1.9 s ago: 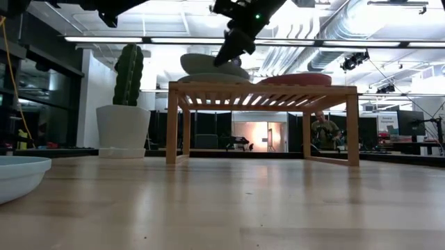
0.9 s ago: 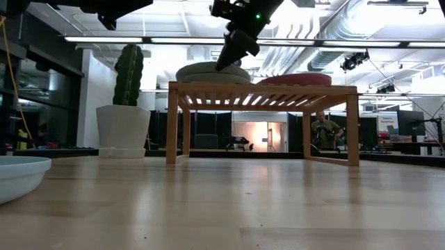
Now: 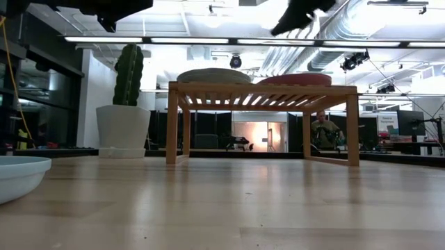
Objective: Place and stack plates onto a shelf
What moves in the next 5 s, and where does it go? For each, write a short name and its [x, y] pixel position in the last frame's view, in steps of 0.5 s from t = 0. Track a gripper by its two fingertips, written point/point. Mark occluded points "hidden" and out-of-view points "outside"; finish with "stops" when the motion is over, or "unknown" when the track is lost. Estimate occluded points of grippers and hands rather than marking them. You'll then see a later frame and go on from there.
light blue plate: [17, 178] [17, 178] [17, 178] [17, 178] [18, 157] [44, 60] [116, 65] [188, 71] [215, 73] stops
robot's left gripper: [153, 2]/outside [135, 23]/[124, 8] [99, 96]/[74, 84] [71, 165]/[38, 165] [46, 180]/[26, 179] [79, 74]/[78, 74] [205, 9]/[205, 9] [190, 65]/[190, 65] [190, 75]/[190, 74] [189, 75]/[192, 73] [189, 70]/[194, 67]
robot's right gripper: [279, 25]/[274, 35] [307, 30]/[297, 46] [302, 31]/[294, 46] [303, 35]/[295, 50] [304, 36]/[296, 51] [306, 40]/[297, 54] [306, 54]/[297, 65] [303, 63]/[296, 73] [303, 64]/[295, 72] [301, 62]/[294, 71] [298, 54]/[291, 64]

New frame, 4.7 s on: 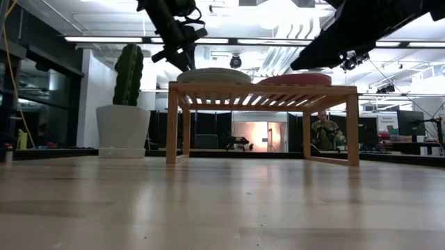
robot's left gripper: [189, 75]/[194, 73] [195, 55]/[200, 52] [227, 0]/outside outside outside [181, 2]/outside [187, 19]/[186, 10] stops
robot's right gripper: [300, 59]/[293, 68] [296, 54]/[290, 65] [298, 57]/[292, 67] [300, 59]/[293, 68] [300, 58]/[293, 67] [340, 80]/[330, 98] outside outside outside outside outside

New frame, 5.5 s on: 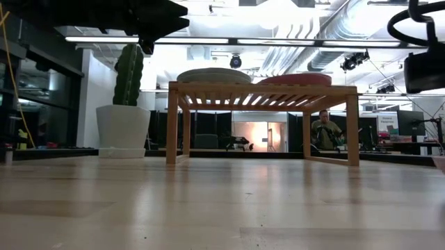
pink plate: [441, 164] [423, 170] [417, 170] [417, 170] [417, 170] [417, 170] [417, 170] [416, 171] [412, 170] [411, 164] [410, 150]
robot's right gripper: outside [427, 164]/[437, 166] [402, 151]/[413, 155] [422, 161]/[432, 164] [423, 162]/[433, 164] outside outside outside outside outside outside

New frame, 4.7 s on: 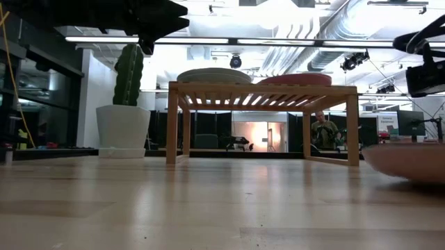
pink plate: [411, 162] [408, 156] [402, 154] [391, 97] [356, 30] [303, 6] [295, 34] [292, 69] [293, 75] stops
robot's left gripper: [189, 22]/[187, 13] [189, 22]/[187, 13] [189, 22]/[187, 13] [189, 22]/[187, 12] [189, 19]/[188, 9] [189, 18]/[188, 9] [189, 18]/[188, 8] [189, 18]/[188, 8] [189, 18]/[188, 8] [189, 19]/[188, 9] [191, 11]/[191, 2]
robot's right gripper: outside outside outside [435, 103]/[435, 103] [354, 57]/[354, 57] [320, 9]/[320, 9] [321, 43]/[321, 43] [316, 63]/[316, 63] [316, 66]/[321, 67] [330, 58]/[341, 62] [353, 31]/[357, 43]

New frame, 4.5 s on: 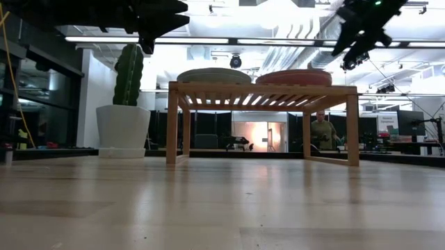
robot's left gripper: [189, 19]/[188, 9] [191, 10]/[191, 1] [169, 12]/[169, 11] [134, 43]/[134, 43] [126, 64]/[126, 64] [126, 55]/[126, 55] [127, 58]/[127, 58] stops
robot's right gripper: [332, 57]/[343, 61] [354, 27]/[357, 40] [358, 29]/[359, 31] [359, 30]/[359, 30] [369, 48]/[369, 48] [362, 35]/[362, 35] [348, 39]/[348, 39] [354, 43]/[354, 43] [359, 34]/[359, 34] [348, 44]/[348, 44] [350, 63]/[350, 63]

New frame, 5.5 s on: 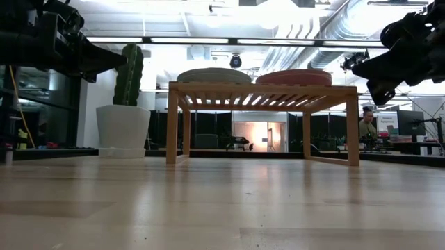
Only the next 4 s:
robot's left gripper: [128, 61]/[128, 61] [124, 57]/[124, 57] [116, 56]/[116, 56] stops
robot's right gripper: [354, 72]/[354, 72] [354, 68]/[354, 68] [356, 55]/[356, 55] stops

